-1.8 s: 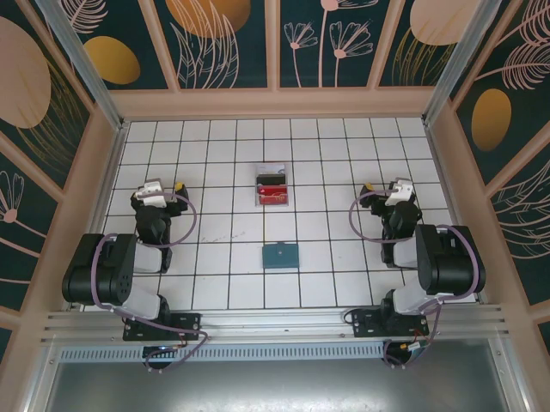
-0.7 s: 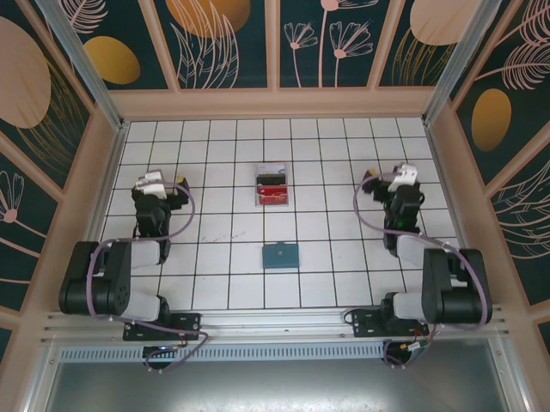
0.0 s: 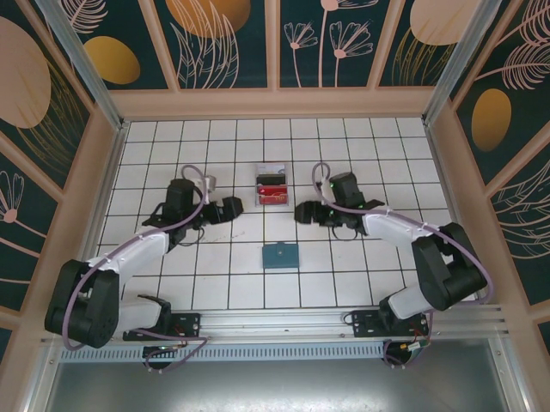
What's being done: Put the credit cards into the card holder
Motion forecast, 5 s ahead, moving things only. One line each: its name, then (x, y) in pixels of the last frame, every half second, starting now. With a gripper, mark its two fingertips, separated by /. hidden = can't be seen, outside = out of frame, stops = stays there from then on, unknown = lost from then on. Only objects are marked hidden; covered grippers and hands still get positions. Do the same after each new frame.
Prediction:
teal card holder wallet: (280, 256) (274, 258) (265, 245) (253, 229) (253, 229) (251, 228) (248, 225) stops
robot's left gripper: (222, 209)/(241, 204) (255, 260)/(271, 258) (253, 237)/(270, 232) (237, 178)/(255, 174) (214, 229)/(229, 225) (234, 248)/(246, 244) (230, 216)/(241, 212) (214, 205)/(226, 201) (207, 203)/(219, 199) (212, 204)/(225, 199) (213, 203)/(225, 198)
robot's right gripper: (296, 215)/(313, 217) (277, 260)/(292, 261) (274, 250)/(278, 251) (265, 227)/(276, 230) (275, 194)/(286, 193) (257, 221)/(265, 218) (255, 234)/(263, 231) (246, 201)/(256, 196) (243, 217)/(253, 210) (241, 217)/(251, 208) (245, 228)/(253, 220)

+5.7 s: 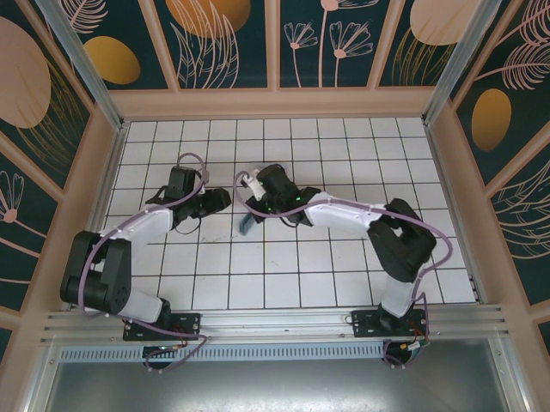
teal card holder wallet: (251, 220) (266, 225) (274, 228) (273, 223) (274, 223) (274, 223) (275, 223) (274, 222) (271, 216) (262, 212) (261, 219)
robot's left gripper: (216, 205)/(228, 200) (223, 213)/(234, 208) (233, 218)/(244, 212) (252, 209)/(264, 206) (260, 216)/(272, 215) (260, 213)/(274, 212) (259, 215)/(272, 216) (265, 216)/(277, 220) (257, 216)/(258, 216) (246, 216)/(247, 215) (247, 221)/(248, 221)
robot's right gripper: (249, 204)/(250, 203) (263, 205)/(263, 205) (289, 232)/(289, 232) (281, 216)/(281, 215) (281, 218)/(282, 217) (282, 217)/(282, 217) (283, 216)/(284, 215) (283, 216)/(284, 216) (293, 219)/(295, 219) (290, 205)/(297, 203) (265, 228)/(273, 228)

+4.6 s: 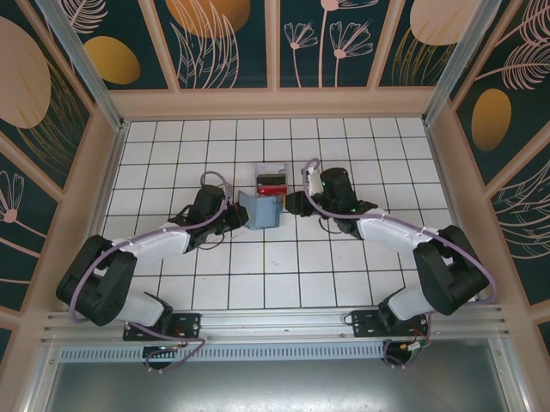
teal card holder wallet: (260, 211) (261, 220) (263, 221) (265, 222) (267, 223) (267, 225) (266, 228) (265, 232) (261, 238) (255, 244) (250, 243)
robot's left gripper: (246, 215)/(247, 214) (247, 222)/(248, 222) (247, 223)/(248, 223) (251, 222)/(252, 221) (255, 227)/(256, 226) (248, 234)/(261, 226) (241, 238)/(255, 230) (225, 229)/(235, 218) (231, 233)/(239, 221) (224, 233)/(233, 217) (221, 238)/(230, 225)
robot's right gripper: (285, 201)/(292, 199) (266, 230)/(274, 230) (269, 226)/(277, 226) (265, 222)/(273, 222) (254, 219)/(263, 220) (251, 213)/(260, 214) (250, 222)/(259, 223) (244, 225)/(254, 225) (239, 232)/(249, 232) (232, 241)/(243, 241) (225, 244)/(239, 240)

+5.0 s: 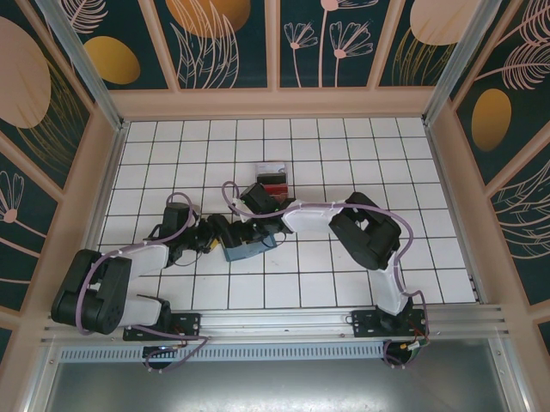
teal card holder wallet: (249, 243) (254, 239) (257, 234) (258, 233) (257, 233) (257, 233) (254, 224) (254, 215) (255, 211) stops
clear tray of credit cards: (271, 184) (272, 183) (275, 180) (276, 179) (276, 179) (276, 179) (276, 179) (277, 179) (278, 178) (278, 175) (279, 172)
robot's left gripper: (221, 238)/(230, 225) (221, 239)/(228, 230) (229, 232)/(235, 223) (232, 229)/(238, 222) (235, 227)/(235, 226) (234, 226)/(235, 225) (231, 214)/(231, 214) (232, 206)/(232, 206) (235, 201)/(235, 200) stops
robot's right gripper: (225, 244)/(239, 240) (227, 241)/(240, 239) (237, 228)/(248, 230) (236, 227)/(247, 229) (235, 227)/(246, 229) (274, 201)/(286, 205) (289, 179)/(303, 178) (292, 170)/(311, 165) (279, 171)/(298, 162) stops

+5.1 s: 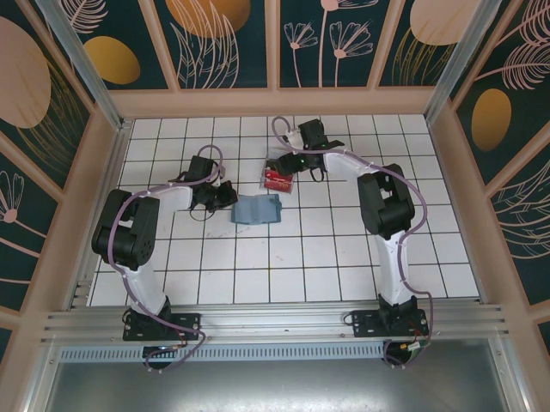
robot's right gripper: (280, 167)/(297, 160) (282, 165)/(297, 159) (283, 163)/(296, 158) (283, 161)/(299, 156) (283, 143)/(299, 137) (280, 154)/(295, 149) (281, 153)/(295, 148) (280, 151)/(294, 146) (279, 149)/(294, 144) (277, 148)/(292, 143) (278, 153)/(292, 148)

